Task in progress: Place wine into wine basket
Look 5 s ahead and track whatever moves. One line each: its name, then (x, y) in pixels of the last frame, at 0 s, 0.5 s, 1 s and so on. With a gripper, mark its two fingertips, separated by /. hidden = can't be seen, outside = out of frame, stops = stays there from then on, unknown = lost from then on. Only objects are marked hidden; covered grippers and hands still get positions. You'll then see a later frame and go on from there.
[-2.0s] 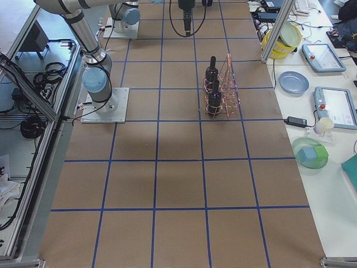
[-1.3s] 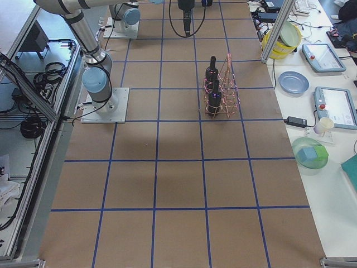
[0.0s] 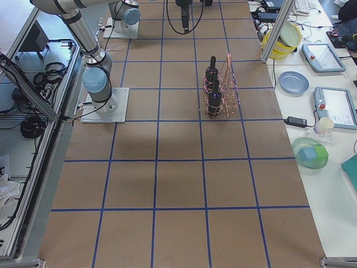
dark wine bottle: hidden hidden hidden (205, 1) (200, 12) (192, 22) (184, 28) (182, 29) (180, 30) stops
robot's left gripper: outside outside outside outside outside (198, 7)/(199, 9) (192, 12)/(193, 14) (191, 11)/(192, 14) (189, 16)/(190, 18) stops
robot's right gripper: (188, 23)/(187, 33) (188, 23)/(187, 34) (188, 24)/(187, 34) (188, 24)/(187, 34) (189, 23)/(189, 34) (197, 22)/(197, 33) (197, 22)/(197, 33) (196, 23)/(196, 34) (197, 28)/(196, 38) (195, 30)/(194, 40) (194, 31)/(193, 41)

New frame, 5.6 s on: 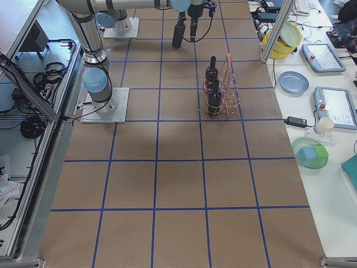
dark wine bottle: (178, 33) (181, 33) (184, 33) stops
robot's left gripper: (187, 19)/(188, 21) (190, 17)/(191, 20) (193, 17)/(194, 20) (194, 18)/(195, 20) stops

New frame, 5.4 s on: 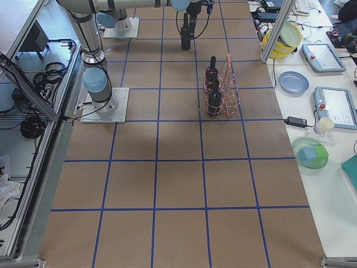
robot's left gripper: (195, 9)/(198, 16) outside/(195, 2) outside outside stops
robot's right gripper: (194, 27)/(192, 37) (191, 18)/(190, 28) (188, 15)/(187, 25) (186, 10)/(186, 20) (185, 11)/(185, 20) (185, 16)/(185, 24) (186, 17)/(186, 25) (187, 18)/(187, 25) (188, 22)/(187, 25) (188, 21)/(188, 24) (192, 15)/(192, 18)

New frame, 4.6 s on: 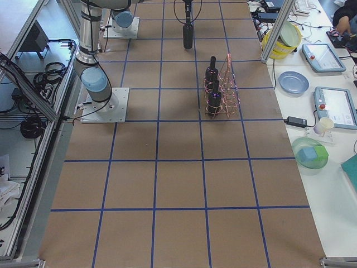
dark wine bottle: (188, 33) (192, 39) (196, 46) (202, 53) (207, 60) (213, 68) (217, 74) (217, 78) (216, 81) (216, 85) (215, 87)
robot's right gripper: (189, 20)/(189, 23) (193, 16)/(194, 19) (198, 24)/(199, 27) (203, 37)/(204, 40) (214, 46)/(216, 50) (220, 53)/(222, 57) (220, 56)/(222, 60) (221, 58)/(223, 62) (221, 62)/(223, 66) (219, 68)/(221, 72) (219, 69)/(221, 73)

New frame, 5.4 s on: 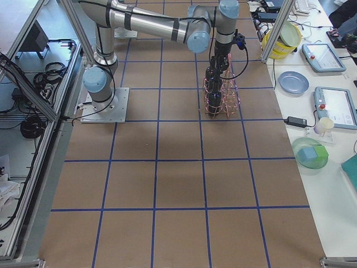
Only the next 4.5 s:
robot's right gripper: (219, 69)/(221, 73) (218, 64)/(222, 72) (211, 48)/(215, 58) (191, 27)/(196, 39) (184, 26)/(187, 38) (188, 22)/(190, 33) (189, 28)/(191, 39) (193, 30)/(194, 41) stops

